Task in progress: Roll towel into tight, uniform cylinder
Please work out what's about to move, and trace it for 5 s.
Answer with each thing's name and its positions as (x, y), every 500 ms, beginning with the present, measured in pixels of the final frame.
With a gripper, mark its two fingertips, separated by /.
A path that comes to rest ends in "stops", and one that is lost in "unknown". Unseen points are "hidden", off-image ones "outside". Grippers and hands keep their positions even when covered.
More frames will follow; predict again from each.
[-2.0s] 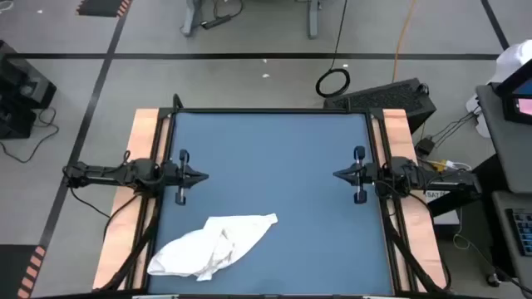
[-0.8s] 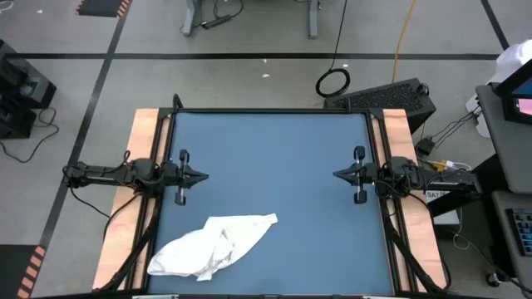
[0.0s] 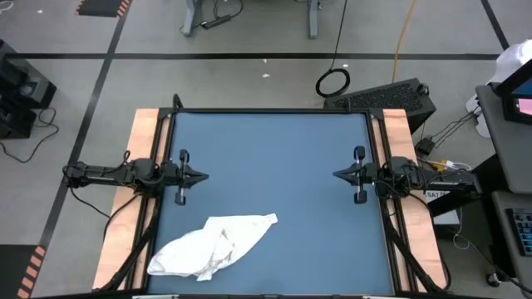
robot's left gripper: (209, 177)/(209, 178) (209, 177)/(209, 178) (209, 177)/(209, 178) (209, 177)/(209, 178) (209, 177)/(209, 178) (209, 176)/(209, 177) (209, 176)/(209, 177) (200, 165)/(200, 166) (198, 155)/(198, 156) (218, 182)/(218, 184) (236, 181)/(236, 182)
robot's right gripper: (333, 174)/(333, 174) (333, 174)/(333, 174) (333, 173)/(333, 173) (335, 172)/(335, 172) (342, 162)/(342, 162) (339, 151)/(339, 151) (324, 151)/(324, 151) (300, 172)/(300, 172) (280, 200)/(280, 200) (274, 211)/(274, 211) (259, 223)/(259, 213)

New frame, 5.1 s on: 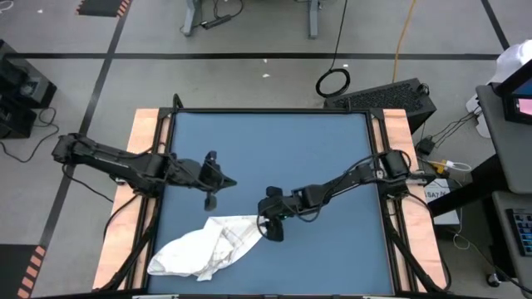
white towel: (212, 246) (211, 246) (220, 234) (229, 228) (238, 227) (242, 223) (241, 218) (241, 217) (240, 223) (240, 229) (236, 226)
robot's left gripper: (237, 182)/(237, 183) (242, 194)/(242, 195) (248, 219)/(248, 220) (234, 223)/(234, 224) (237, 233)/(237, 234) (234, 248)/(234, 250) (236, 230)/(236, 244) (238, 233)/(238, 241) (227, 225)/(228, 233) (225, 219)/(226, 227) (239, 234)/(239, 243)
robot's right gripper: (258, 225)/(258, 213) (260, 220)/(260, 220) (274, 197)/(274, 196) (283, 202)/(284, 201) (293, 222)/(293, 220) (290, 236)/(294, 225) (262, 248)/(265, 237) (252, 232)/(254, 222) (257, 230)/(258, 229) (260, 223)/(260, 222) (265, 206)/(266, 205)

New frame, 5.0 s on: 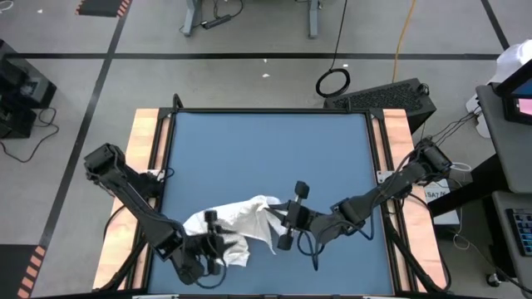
robot's left gripper: (239, 234)/(239, 243) (261, 247)/(260, 261) (266, 228)/(268, 245) (250, 206)/(256, 222) (259, 209)/(267, 227) (265, 208)/(266, 210) (254, 215)/(255, 216) (252, 221)/(252, 221) (250, 220)/(250, 220) (253, 212)/(253, 213) (254, 214)/(255, 217)
robot's right gripper: (265, 206)/(266, 205) (266, 206)/(266, 205) (266, 206)/(267, 206) (268, 208)/(268, 208) (267, 206)/(267, 205) (267, 210)/(267, 210) (274, 227)/(275, 223) (275, 221)/(279, 210) (269, 222)/(270, 218) (277, 227)/(277, 226) (278, 230)/(279, 226)

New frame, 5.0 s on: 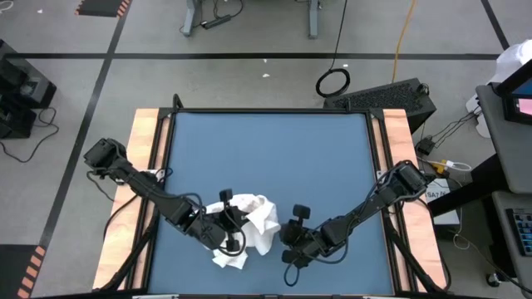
robot's left gripper: (254, 214)/(255, 217) (254, 213)/(254, 216) (247, 217)/(248, 223) (244, 236)/(246, 246) (245, 232)/(248, 241) (250, 226)/(250, 227) (243, 230)/(243, 232) (235, 233)/(238, 240) (242, 237)/(245, 244) (248, 241)/(250, 248) (254, 237)/(254, 238)

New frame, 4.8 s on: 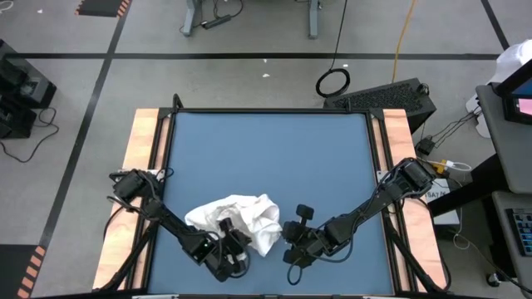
robot's left gripper: (252, 239)/(252, 240) (253, 238)/(253, 238) (256, 240)/(256, 241) (253, 250)/(253, 250) (245, 247)/(245, 248) (242, 233)/(243, 237) (247, 238)/(249, 242) (247, 233)/(248, 239) (255, 237)/(254, 250) (258, 236)/(257, 239) (253, 235)/(253, 235)
robot's right gripper: (280, 230)/(280, 230) (280, 227)/(280, 227) (277, 225)/(277, 225) (277, 224)/(277, 224) (277, 224)/(277, 224) (278, 217)/(278, 217) stops

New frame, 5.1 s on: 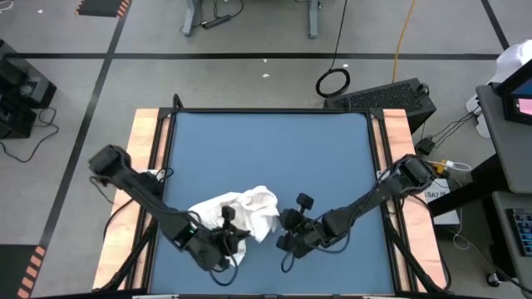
robot's left gripper: (251, 233)/(251, 233) (251, 232)/(251, 233) (260, 231)/(260, 232) (266, 229)/(266, 229) (269, 226)/(268, 226) (268, 226)/(268, 226) (268, 226)/(268, 226) (268, 220)/(268, 222) (241, 205)/(242, 216) (240, 213)/(242, 224) (254, 203)/(255, 206)
robot's right gripper: (277, 213)/(277, 213) (281, 205)/(281, 205) (274, 223)/(274, 223) (272, 225)/(272, 224) (268, 229)/(272, 221) (266, 235)/(272, 224) (260, 230)/(265, 218) (264, 224)/(264, 224) (270, 228)/(270, 228) (271, 232)/(272, 232) (271, 227)/(271, 226)

